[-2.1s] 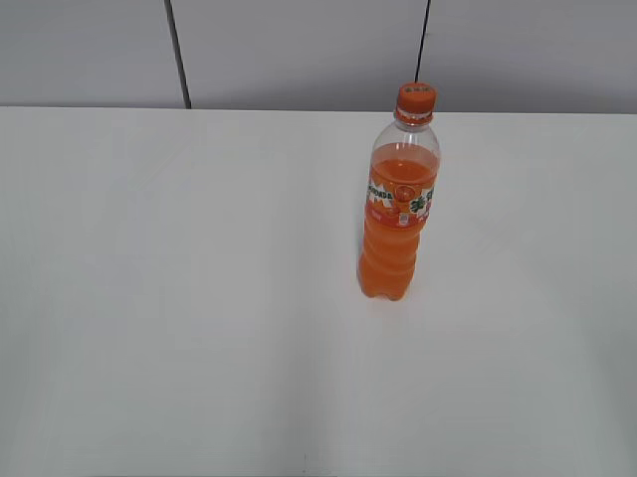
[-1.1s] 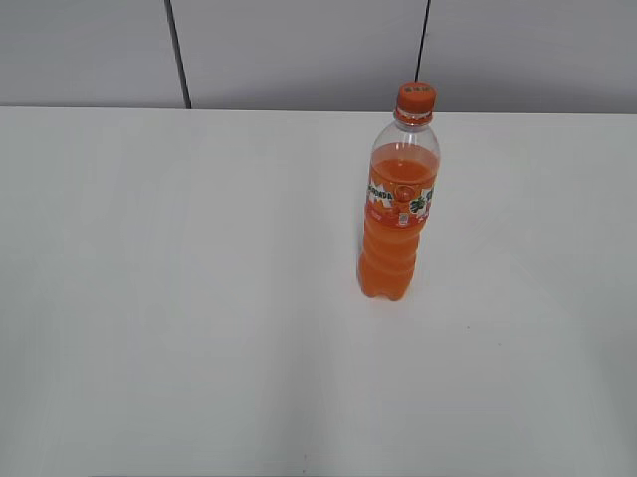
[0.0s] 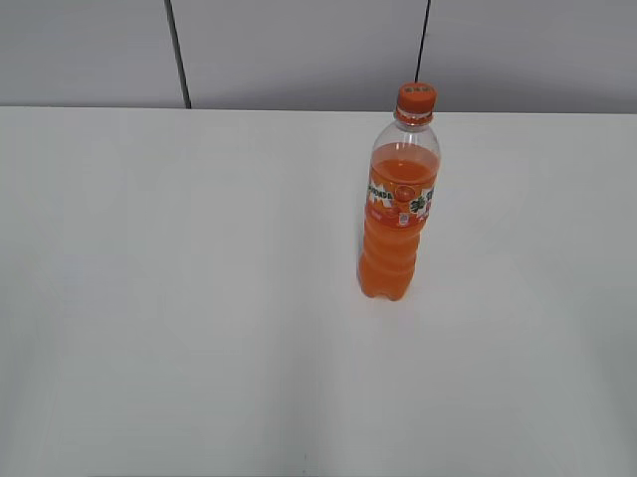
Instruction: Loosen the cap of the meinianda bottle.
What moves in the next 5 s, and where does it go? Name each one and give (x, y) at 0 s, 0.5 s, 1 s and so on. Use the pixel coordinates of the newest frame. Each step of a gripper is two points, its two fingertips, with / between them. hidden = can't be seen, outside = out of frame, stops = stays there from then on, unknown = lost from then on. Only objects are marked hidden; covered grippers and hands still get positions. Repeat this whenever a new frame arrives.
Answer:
robot's left gripper: outside outside outside outside outside outside (40, 99)/(74, 113) (168, 155)/(186, 177) (259, 176)/(274, 208) (331, 179)/(348, 216) (366, 195)/(386, 229)

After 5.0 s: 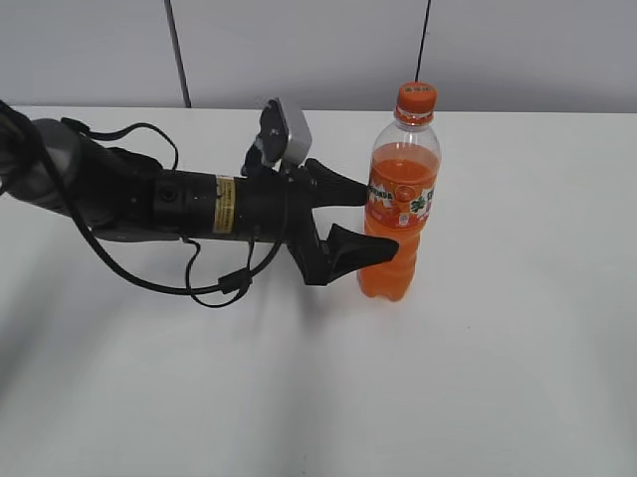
robot's left gripper: (366, 193)/(385, 228) (385, 206)/(405, 240) (387, 205)/(406, 234) stops
robot's right gripper: outside outside outside outside outside outside outside outside outside (586, 38)/(631, 40) (433, 58)/(477, 53)

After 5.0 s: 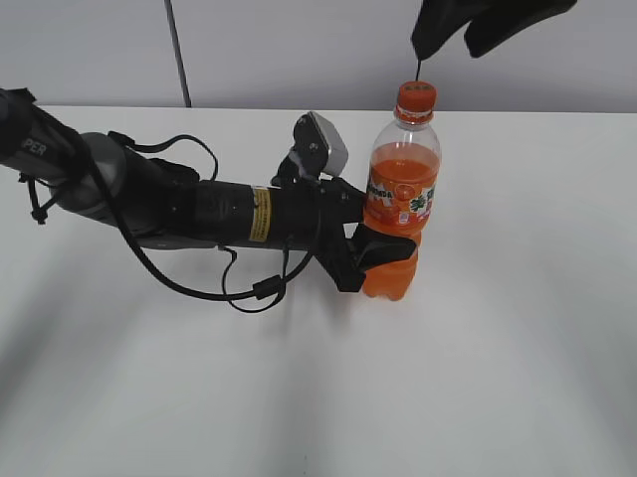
robot's right gripper: (433, 58)/(477, 53) (414, 91)/(456, 84) (410, 103)/(452, 95) (409, 110)/(446, 103) (416, 113)/(437, 99) (432, 116)/(426, 91) (437, 114)/(420, 90) (438, 114)/(417, 90) (430, 114)/(402, 95) (430, 110)/(398, 96) (430, 105)/(398, 99)

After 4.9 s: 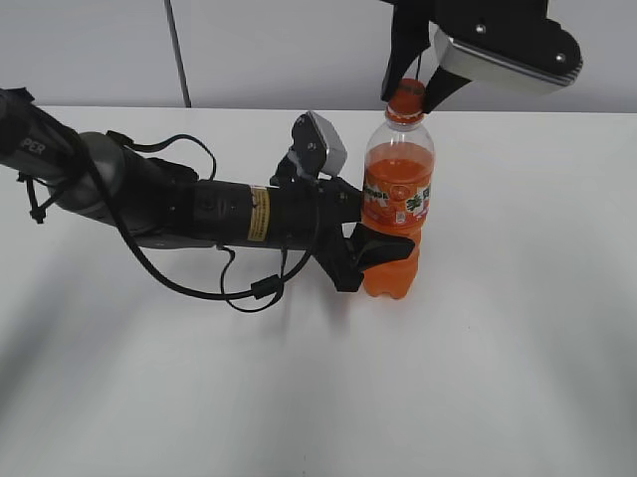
orange bottle cap: (407, 94) (413, 77) (453, 31) (483, 14) (501, 4) hidden hidden (563, 182) (557, 190) (545, 203) (534, 204)
robot's right gripper: (428, 106)/(397, 99) (437, 86)/(404, 79) (480, 44)/(448, 24) (508, 22)/outside (499, 8)/(532, 1) outside outside (583, 145)/(607, 142) (549, 184)/(570, 182) (543, 203)/(564, 201) (528, 204)/(573, 202)

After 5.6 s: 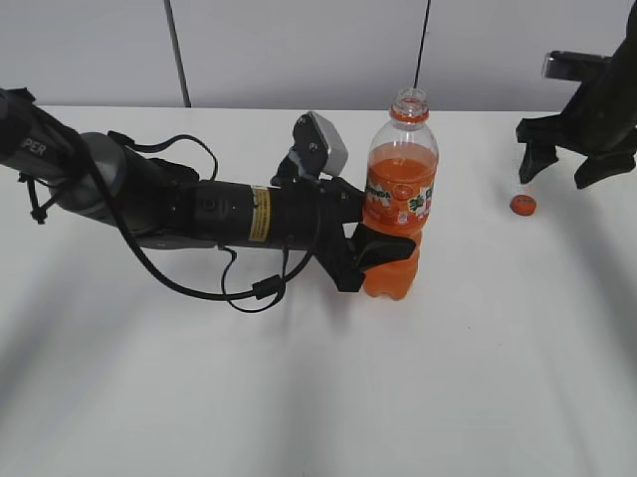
robot's left gripper: (388, 208)/(403, 231) (388, 208)/(403, 231) (388, 208)/(403, 231) (388, 208)/(403, 231) (388, 208)/(403, 231) (384, 204)/(408, 241) (350, 207)/(361, 245) (222, 46)/(252, 73) outside outside outside
robot's right gripper: (533, 184)/(580, 185) (590, 163)/outside outside outside outside outside outside stops

